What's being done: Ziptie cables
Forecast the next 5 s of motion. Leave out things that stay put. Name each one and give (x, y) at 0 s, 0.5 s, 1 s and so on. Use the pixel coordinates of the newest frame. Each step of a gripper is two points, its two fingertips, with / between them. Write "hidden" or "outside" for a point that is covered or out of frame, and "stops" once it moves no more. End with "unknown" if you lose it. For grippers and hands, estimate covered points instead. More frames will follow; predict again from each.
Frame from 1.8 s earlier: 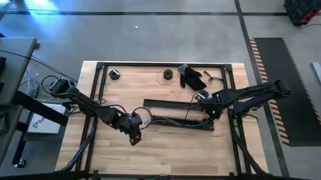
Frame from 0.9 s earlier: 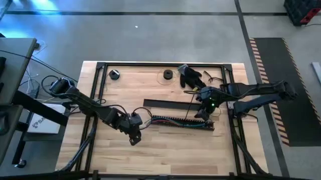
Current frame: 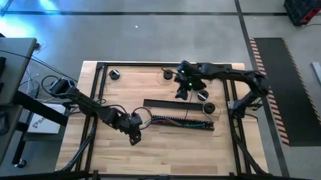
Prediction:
black slotted cable duct: (183, 123) (183, 123) (183, 123) (169, 123) (156, 126) (153, 127) stops
black duct cover strip: (173, 105) (173, 105) (173, 105) (173, 105) (173, 105) (173, 105) (173, 105) (171, 104) (168, 104) (168, 104) (169, 96)
bundle of colored wires: (177, 123) (177, 123) (177, 123) (162, 123) (150, 126) stops
black zip tie: (188, 111) (188, 111) (186, 111) (172, 109) (160, 112) stops
left gripper: (139, 135)/(137, 136) (142, 134)/(139, 136) (128, 120)/(126, 123) (119, 105)/(119, 106) (120, 106)/(119, 107) (128, 106)/(125, 111) (145, 100)/(141, 105) (150, 97)/(145, 104) (152, 96)/(146, 105) (153, 97)/(147, 105) (153, 93)/(149, 100)
right gripper: (175, 97)/(179, 98) (179, 109)/(181, 113) (179, 120)/(180, 125) (162, 120)/(163, 125) (144, 113)/(148, 116) (168, 96)/(172, 98) (183, 97)/(189, 101) (185, 97)/(192, 104) (186, 96)/(193, 105) (186, 95)/(193, 105) (189, 91)/(193, 99)

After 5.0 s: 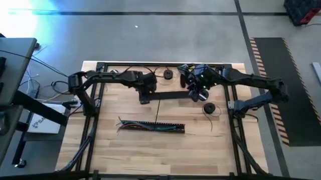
left gripper: (153, 93)/(149, 100) (153, 95)/(153, 108) (155, 94)/(156, 110) (157, 91)/(155, 99) (158, 88)/(155, 98) (157, 86)/(155, 101) (156, 87)/(152, 103) (151, 91)/(148, 102) (150, 94)/(151, 99) (145, 97)/(147, 111) (145, 98)/(147, 112)
right gripper: (189, 91)/(193, 99) (183, 94)/(185, 99) (182, 96)/(181, 106) (183, 95)/(183, 102) (183, 93)/(182, 100) (182, 92)/(181, 99) (181, 91)/(181, 99) (181, 93)/(181, 102) (187, 96)/(187, 103) (187, 97)/(189, 105) (189, 98)/(189, 107)

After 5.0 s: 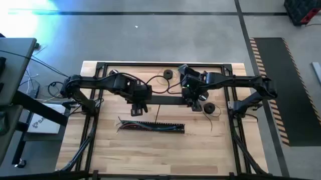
black duct cover strip: (165, 100) (161, 109) (158, 115) (156, 120) (153, 125) stops
black zip tie: (157, 112) (157, 116) (158, 124) (159, 132) (160, 139) (160, 138) (160, 140) (160, 142) (161, 140) (161, 138) (162, 136)
left gripper: (145, 98)/(147, 112) (134, 104)/(132, 111) (132, 109)/(129, 116) (130, 115)/(127, 122) (127, 120)/(124, 127) (127, 120)/(124, 128) (128, 122)/(125, 129) (127, 124)/(124, 131) (127, 123)/(124, 130) (127, 121)/(124, 129) (128, 119)/(124, 127)
right gripper: (189, 98)/(189, 107) (192, 109)/(193, 117) (187, 114)/(187, 122) (182, 119)/(182, 128) (177, 125)/(177, 133) stops

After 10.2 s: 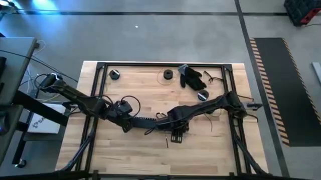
black zip tie: (166, 134) (167, 134) (166, 133) (167, 136) (165, 136) (165, 136) (166, 137) (167, 138) (167, 142) (166, 145) (166, 146)

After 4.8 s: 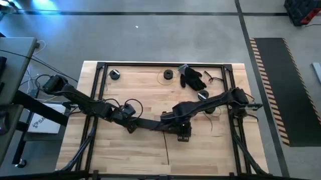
black slotted cable duct: (160, 127) (160, 127) (160, 127) (160, 127) (160, 126) (161, 125) (161, 125) (162, 125) (163, 125) (167, 124) (171, 123)
black duct cover strip: (160, 126) (160, 126) (160, 127) (160, 126) (160, 125) (161, 125) (161, 125) (162, 125) (163, 125) (167, 124) (171, 123)
bundle of colored wires: hidden hidden hidden hidden hidden (156, 125) (156, 125) (157, 125) (158, 125) (162, 124) (166, 123)
black zip tie: (166, 146) (166, 146) (171, 143) (174, 141) (177, 139) (179, 137) (180, 137) (181, 137) (182, 137) (186, 136) (189, 136)
right gripper: (184, 125)/(183, 133) (175, 125)/(174, 133) (176, 127)/(174, 134) (181, 125)/(180, 132) (186, 124)/(187, 129) (189, 123)/(191, 127) (190, 124)/(191, 127) (192, 125)/(193, 129) (193, 125)/(194, 129) (195, 124)/(196, 128) (198, 123)/(199, 127)

